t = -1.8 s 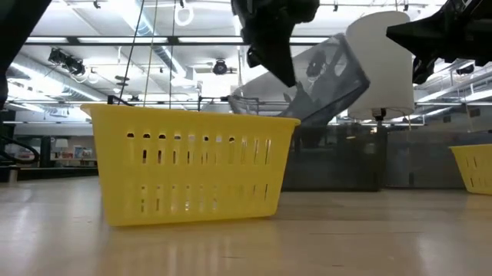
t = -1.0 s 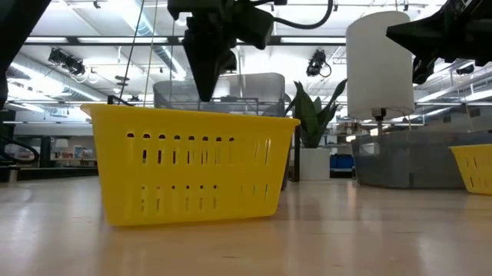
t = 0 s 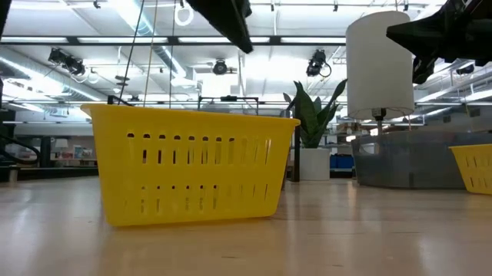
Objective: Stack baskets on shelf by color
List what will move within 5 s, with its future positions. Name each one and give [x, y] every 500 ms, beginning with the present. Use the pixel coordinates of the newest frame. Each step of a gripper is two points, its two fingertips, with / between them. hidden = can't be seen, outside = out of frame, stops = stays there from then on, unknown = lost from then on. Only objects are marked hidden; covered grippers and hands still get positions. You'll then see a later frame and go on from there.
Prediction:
translucent gray bin: [424, 159] [424, 159] [424, 159] [424, 159] [424, 159] [424, 159] [415, 149] [396, 157] [389, 159] [388, 159] [377, 149]
robot's left gripper: [251, 52]/[246, 45] [283, 38]/[285, 28] [355, 30]/[364, 19] [390, 69]/[402, 59] [392, 99]/[406, 96] [389, 120]/[399, 119] [370, 140]/[375, 139] [353, 136]/[356, 136] [341, 113]/[343, 112] [352, 121]/[354, 121] [323, 146]/[323, 145]

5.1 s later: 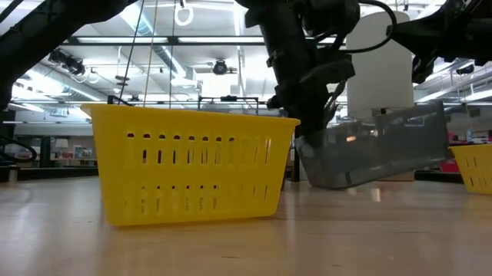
translucent gray bin: [374, 146] [371, 159] [371, 159] [371, 159] [371, 159] [371, 159] [367, 159] [366, 146] [361, 117] [341, 94] [316, 76]
robot's left gripper: [319, 147]/[320, 147] [320, 142]/[321, 142] [334, 109]/[338, 107] [385, 80]/[404, 71] [407, 98]/[427, 90] [395, 136]/[413, 132] [385, 150]/[399, 148] [391, 145]/[391, 145] [386, 97]/[386, 97] [360, 80]/[360, 80] [338, 58]/[338, 58]

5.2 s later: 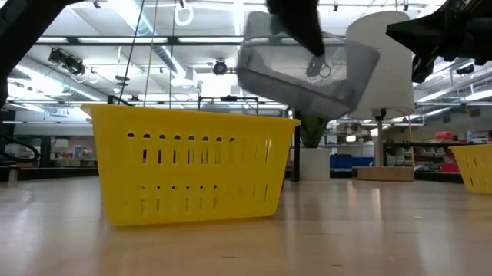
translucent gray bin: [306, 68] [268, 60] [244, 49] [239, 42] [240, 23] [249, 10] [248, 27] [237, 59] [231, 79] [227, 76] [225, 87]
robot's left gripper: [322, 54]/[322, 53] [280, 51]/[280, 51] [250, 52]/[250, 52] [248, 36]/[248, 36] [250, 13]/[250, 13] outside [259, 2]/[259, 2] [250, 40]/[250, 40] [244, 68]/[244, 67] [236, 58]/[236, 58] [238, 74]/[238, 73]

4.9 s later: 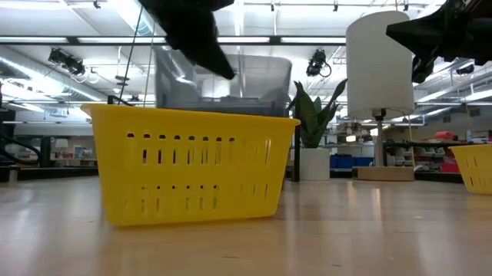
translucent gray bin: [223, 88] [229, 88] [226, 113] [226, 123] [226, 123] [226, 123] [227, 125] [229, 131] stops
robot's left gripper: [233, 75]/[233, 75] [241, 68]/[241, 68] [241, 72]/[241, 67] [259, 53]/[267, 34] [242, 64]/[248, 52] [225, 80]/[223, 79] [192, 95]/[187, 106] [216, 72]/[222, 76] [283, 70]/[298, 60] [280, 97]/[302, 87] [273, 131]/[288, 130]

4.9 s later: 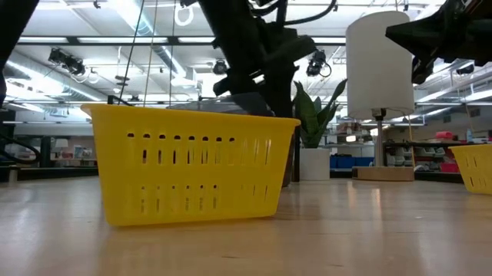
translucent gray bin: [229, 144] [231, 144] [244, 126] [236, 106] [211, 125] [198, 141] stops
dark gray nested bins: [231, 156] [231, 156] [245, 140] [235, 121] [218, 129] hidden hidden hidden hidden hidden hidden
translucent gray bin: [229, 131] [231, 131] [245, 112] [236, 91] [211, 111] [198, 129] stops
robot's left gripper: [273, 128]/[290, 126] [272, 134]/[278, 134] [244, 124]/[245, 123] [223, 84]/[223, 84] [202, 103]/[202, 103] [189, 122]/[189, 122] [185, 124]/[185, 124] [186, 120]/[183, 124] [226, 68]/[227, 66] [230, 24]/[230, 20] [179, 8]/[179, 7]

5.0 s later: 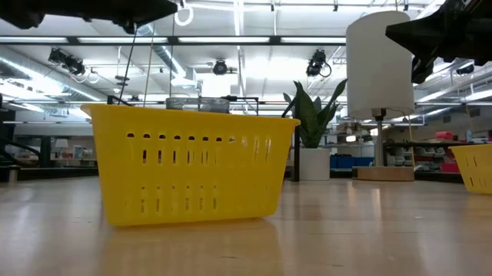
yellow slotted basket: [489, 169] [489, 169] [489, 169] [489, 169] [489, 169] [489, 169] [489, 169] [465, 169] [435, 169] [430, 169] [430, 169]
robot's left gripper: [179, 8]/[179, 7] [148, 14]/[147, 14] [143, 39]/[143, 38] stops
robot's right gripper: [385, 31]/[384, 32] [390, 11]/[390, 12] [378, 16]/[377, 16] [368, 59]/[368, 62] [438, 111]/[433, 116] outside/[471, 110] outside outside/[490, 160] [352, 131]/[343, 125] [486, 98]/[462, 105] outside

